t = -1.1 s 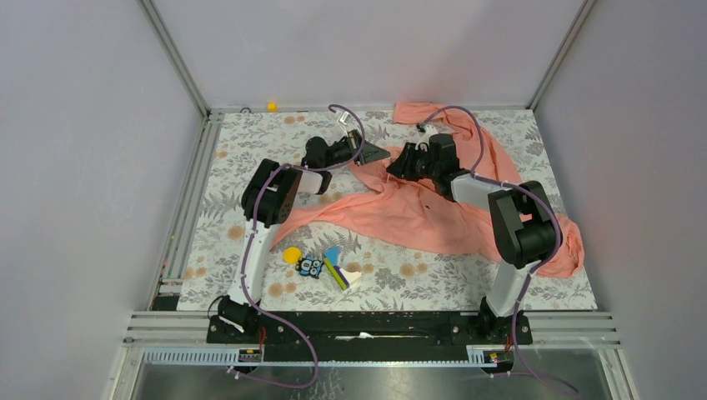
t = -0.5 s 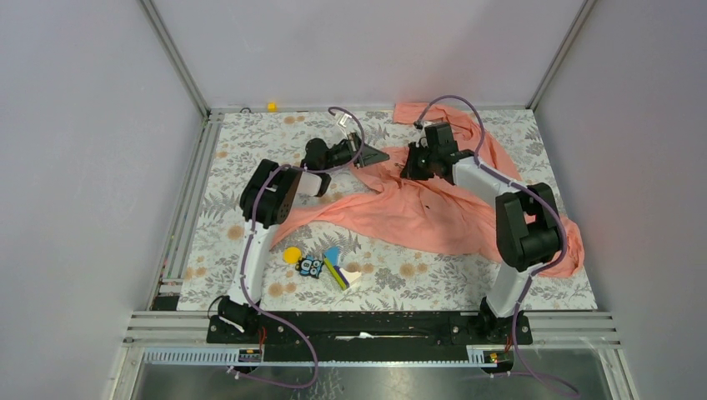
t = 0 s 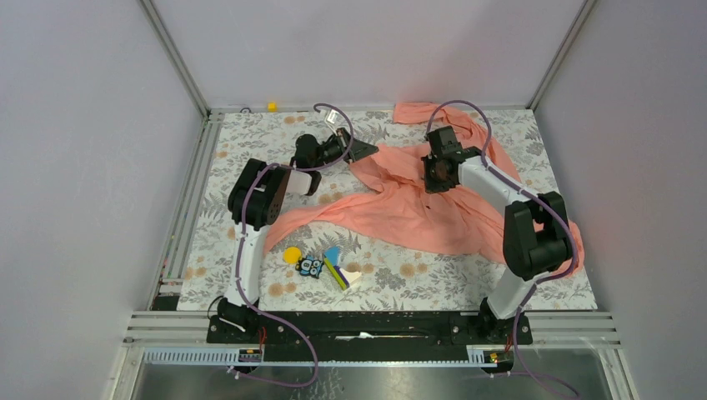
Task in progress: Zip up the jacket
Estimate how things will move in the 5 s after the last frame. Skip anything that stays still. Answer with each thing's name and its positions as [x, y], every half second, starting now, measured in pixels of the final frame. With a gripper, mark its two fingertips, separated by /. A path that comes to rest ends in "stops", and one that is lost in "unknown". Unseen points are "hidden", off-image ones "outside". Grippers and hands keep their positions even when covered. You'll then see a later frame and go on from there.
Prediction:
robot's left gripper: [376, 148]/[376, 148] [376, 138]/[376, 138] [380, 146]/[380, 146] [375, 146]/[375, 146] [357, 151]/[372, 148] [319, 121]/[341, 120] [223, 120]/[250, 139] [223, 130]/[250, 143] [234, 135]/[261, 146] [238, 137]/[266, 147] [243, 139]/[271, 148]
robot's right gripper: [431, 191]/[431, 191] [507, 214]/[507, 214] [547, 246]/[547, 246] [558, 253]/[560, 257] [520, 203]/[549, 226] [453, 143]/[487, 151] [561, 156]/[595, 156] [546, 158]/[581, 161] [540, 159]/[574, 162] stops

